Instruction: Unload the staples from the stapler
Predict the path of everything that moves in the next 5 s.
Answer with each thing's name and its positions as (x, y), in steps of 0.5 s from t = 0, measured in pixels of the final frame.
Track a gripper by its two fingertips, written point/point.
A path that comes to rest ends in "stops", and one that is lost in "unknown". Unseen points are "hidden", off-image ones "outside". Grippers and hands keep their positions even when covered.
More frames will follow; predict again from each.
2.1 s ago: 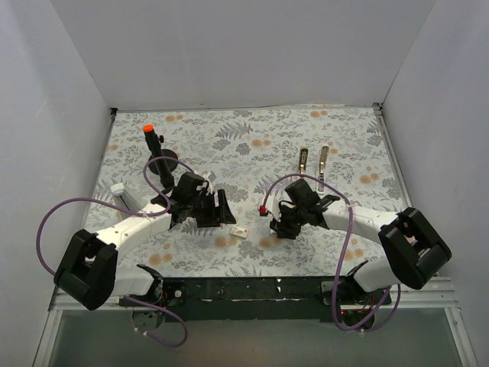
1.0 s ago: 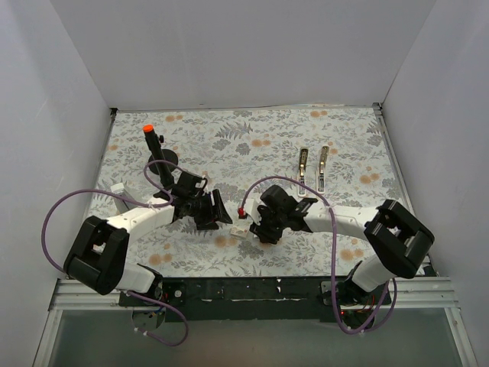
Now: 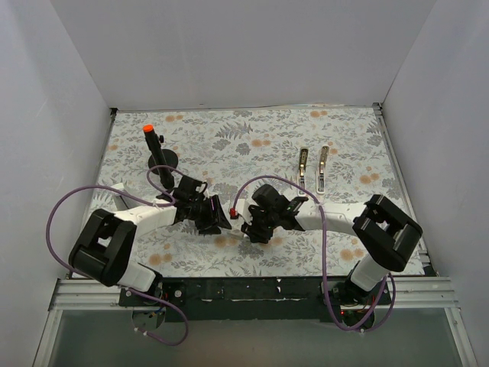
robot's right gripper: (251, 241)/(252, 233) (251, 240)/(252, 232) (251, 237)/(253, 230) (250, 239)/(252, 231) (248, 239)/(250, 231) (246, 239)/(247, 231) (246, 237)/(248, 230) (244, 236)/(246, 229) (244, 237)/(247, 226) (251, 234)/(254, 221) (250, 238)/(252, 226)

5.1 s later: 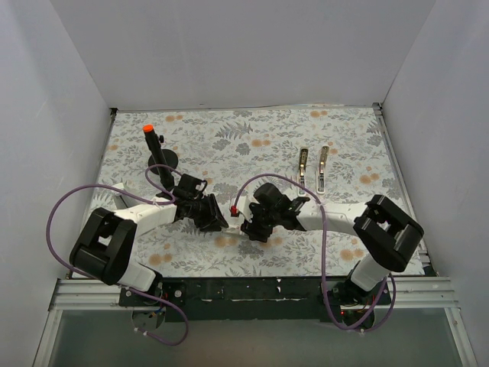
robot's right gripper: (250, 238)/(252, 226) (247, 236)/(248, 228) (245, 236)/(246, 229) (243, 236)/(244, 229) (239, 236)/(240, 228) (235, 231)/(238, 219) (248, 226)/(248, 226) (251, 229)/(251, 229) (242, 231)/(242, 231) (240, 231)/(240, 231) (238, 231)/(238, 231)

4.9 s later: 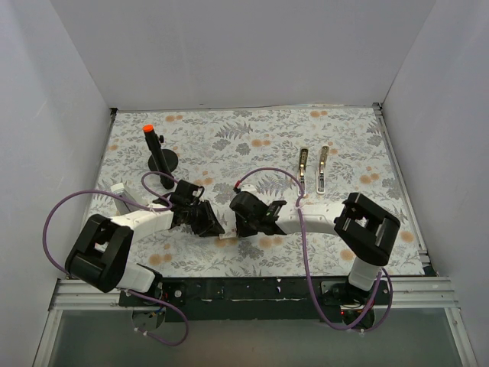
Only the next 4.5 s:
robot's left gripper: (220, 234)/(224, 231) (217, 234)/(226, 229) (204, 217)/(217, 209) (190, 211)/(203, 199) (191, 215)/(204, 203) (192, 215)/(204, 204) (192, 217)/(204, 205) (187, 193)/(204, 182) (197, 183)/(210, 179) (199, 185)/(211, 180)
robot's right gripper: (238, 232)/(238, 232) (239, 228)/(240, 228) (231, 229)/(248, 222) (216, 238)/(236, 227) (219, 240)/(237, 230) (222, 239)/(236, 231) (221, 239)/(238, 230) (237, 212)/(261, 204) (286, 197)/(311, 194) (288, 198)/(314, 195)

